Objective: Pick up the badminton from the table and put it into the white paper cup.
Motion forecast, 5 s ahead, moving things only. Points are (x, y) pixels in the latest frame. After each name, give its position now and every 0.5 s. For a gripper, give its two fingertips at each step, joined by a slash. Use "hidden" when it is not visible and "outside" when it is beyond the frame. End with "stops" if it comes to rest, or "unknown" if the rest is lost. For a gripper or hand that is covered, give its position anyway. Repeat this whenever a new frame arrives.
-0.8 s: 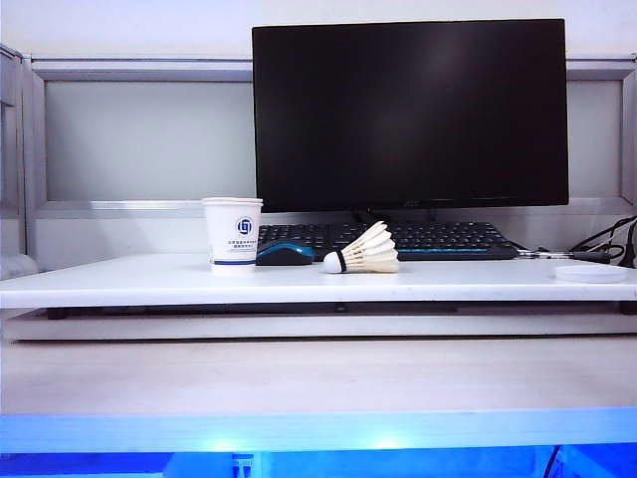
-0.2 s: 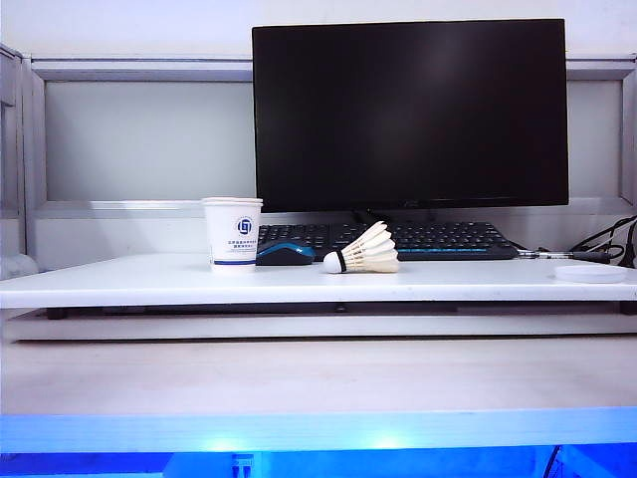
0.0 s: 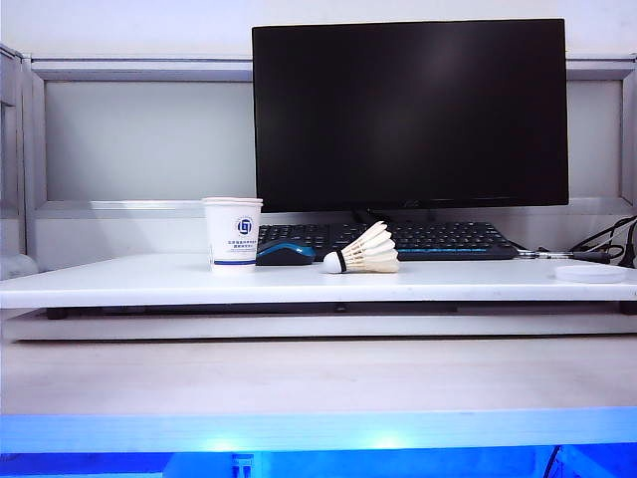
white feather shuttlecock: (364, 252) (364, 252) (364, 252) (364, 252) (364, 252) (364, 252) (359, 252) (353, 251) (352, 252) (347, 239) (314, 196)
robot's right gripper: outside outside outside (474, 79)/(529, 116) (366, 157)/(411, 199) (350, 194)/(395, 231) (360, 205)/(374, 217) (355, 201)/(378, 220) (339, 207)/(361, 228) (347, 231)/(350, 234) (311, 156)/(314, 159)

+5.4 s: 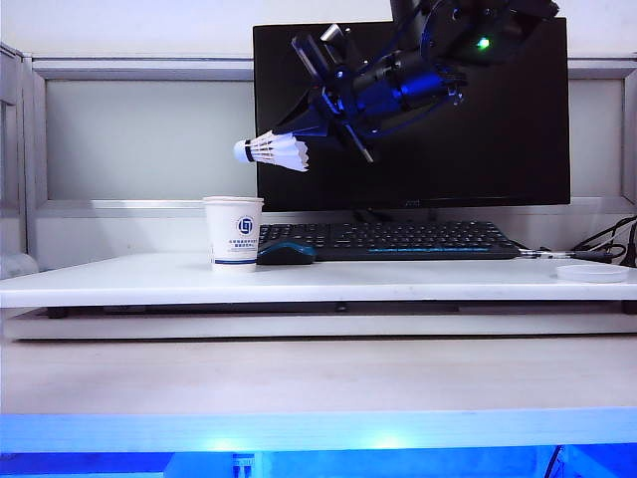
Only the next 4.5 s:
white feather shuttlecock: (274, 150) (262, 179) (236, 228) stops
robot's right gripper: (270, 126)/(273, 129) (253, 128)/(256, 131) (240, 126)/(258, 147) (291, 65)/(294, 66) (390, 22)/(393, 23) (483, 7)/(487, 8) (615, 69)/(620, 70) outside outside outside

